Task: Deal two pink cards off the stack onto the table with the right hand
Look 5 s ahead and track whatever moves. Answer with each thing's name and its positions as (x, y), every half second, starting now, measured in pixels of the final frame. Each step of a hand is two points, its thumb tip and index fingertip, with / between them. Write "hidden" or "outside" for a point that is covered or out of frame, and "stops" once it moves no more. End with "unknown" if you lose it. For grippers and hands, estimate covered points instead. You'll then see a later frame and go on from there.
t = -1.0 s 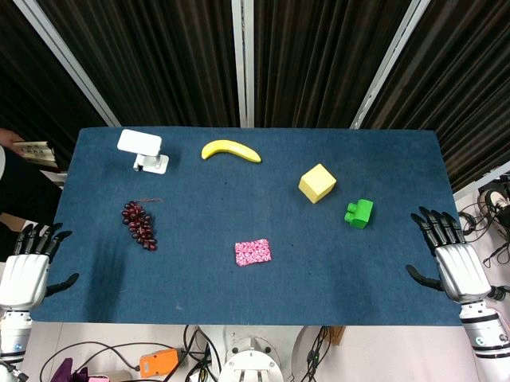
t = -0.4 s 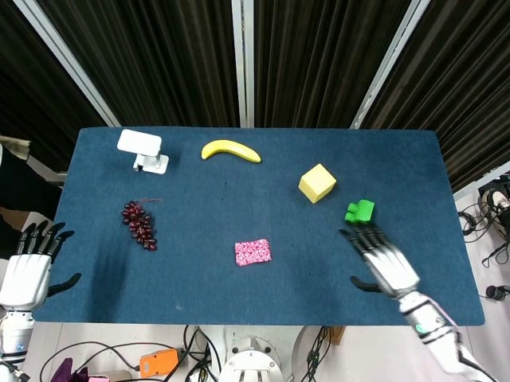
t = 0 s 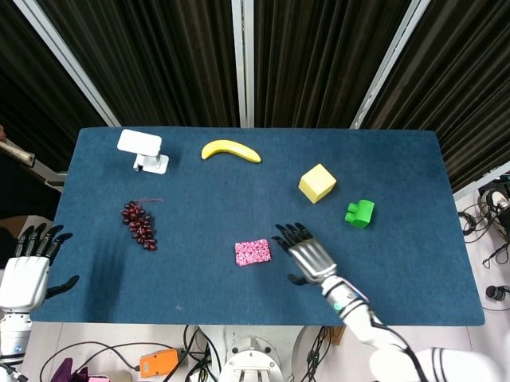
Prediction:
pink patterned card: (253, 252) (253, 252) (253, 252) (253, 252) (253, 251) (259, 238) (273, 217) stops
right robot hand: (288, 275)/(273, 237) (261, 271)/(247, 238) (257, 265)/(245, 235) (256, 264)/(246, 237) (256, 263)/(247, 235) (262, 250)/(254, 223) (274, 231)/(267, 205) (273, 237)/(263, 207) (269, 256)/(255, 228) (261, 264)/(247, 238) (260, 264)/(247, 238)

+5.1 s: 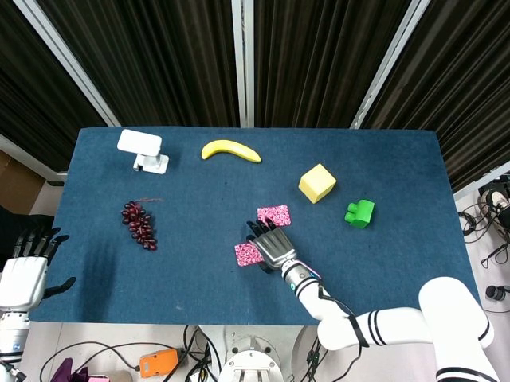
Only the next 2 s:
pink patterned card: (253, 252) (253, 251) (273, 244) (317, 247) (319, 251)
right robot hand: (260, 263)/(247, 238) (261, 261)/(249, 235) (282, 256)/(271, 229) (328, 258)/(319, 229) (348, 253)/(341, 218)

